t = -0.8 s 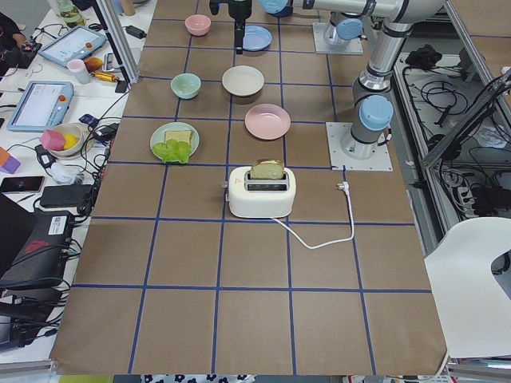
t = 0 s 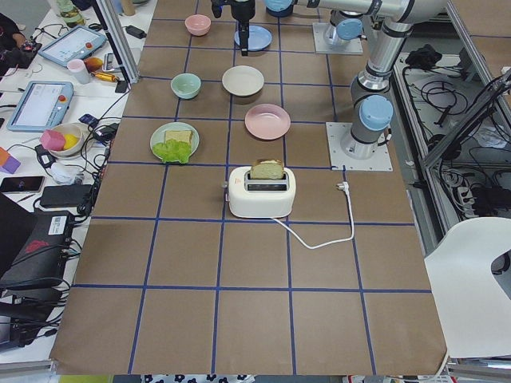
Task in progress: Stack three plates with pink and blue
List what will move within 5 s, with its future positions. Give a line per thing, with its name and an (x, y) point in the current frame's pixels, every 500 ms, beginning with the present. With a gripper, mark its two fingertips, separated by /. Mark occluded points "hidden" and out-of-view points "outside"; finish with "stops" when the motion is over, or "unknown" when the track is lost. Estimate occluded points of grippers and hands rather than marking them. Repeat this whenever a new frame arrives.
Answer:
pink plate: (267, 121) (267, 121) (267, 121) (267, 121) (268, 121) (268, 121) (264, 116) (254, 103) (244, 90) (241, 82) (241, 77)
blue plate: (253, 37) (253, 37) (253, 37) (253, 37) (253, 37) (253, 37) (252, 37) (248, 35) (245, 34) (241, 30) (238, 25)
robot's left gripper: (245, 56)/(245, 41) (245, 58)/(245, 43) (247, 68)/(247, 53) (257, 96)/(258, 82) (272, 112)/(272, 98) (273, 111)/(274, 101) (272, 107)/(272, 106) (256, 97)/(256, 97) (242, 76)/(242, 75) (241, 60)/(241, 60) (244, 56)/(244, 56)
robot's right gripper: outside outside outside (242, 8)/outside (250, 22)/(253, 14) (252, 31)/(255, 23) (255, 34)/(257, 31) (255, 31)/(255, 31) (251, 24)/(251, 23) (245, 15)/(245, 15) (243, 12)/(243, 12)

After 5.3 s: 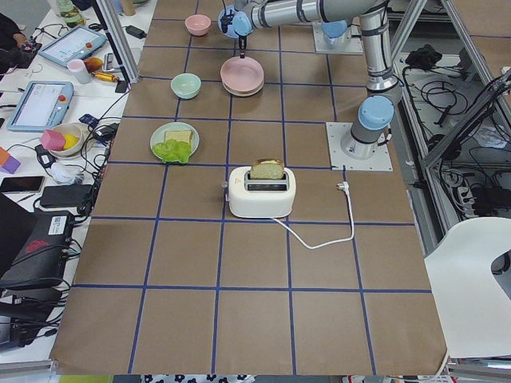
blue plate: (236, 22) (236, 26) (236, 29) (236, 38) (237, 55) (238, 69) (241, 74) (243, 78) stops
robot's left gripper: (242, 59)/(242, 59) (242, 63)/(242, 60) (236, 60)/(237, 48) (237, 55)/(239, 42) (253, 57)/(253, 43) (250, 61)/(249, 46) stops
robot's right gripper: (242, 11)/(242, 11) (240, 9)/(240, 8) (240, 12)/(240, 12) (240, 26)/(240, 26) (240, 44)/(241, 43) (245, 61)/(245, 61) (248, 66)/(248, 66) (246, 66)/(247, 63) (234, 50)/(236, 42) (226, 21)/(228, 11) outside

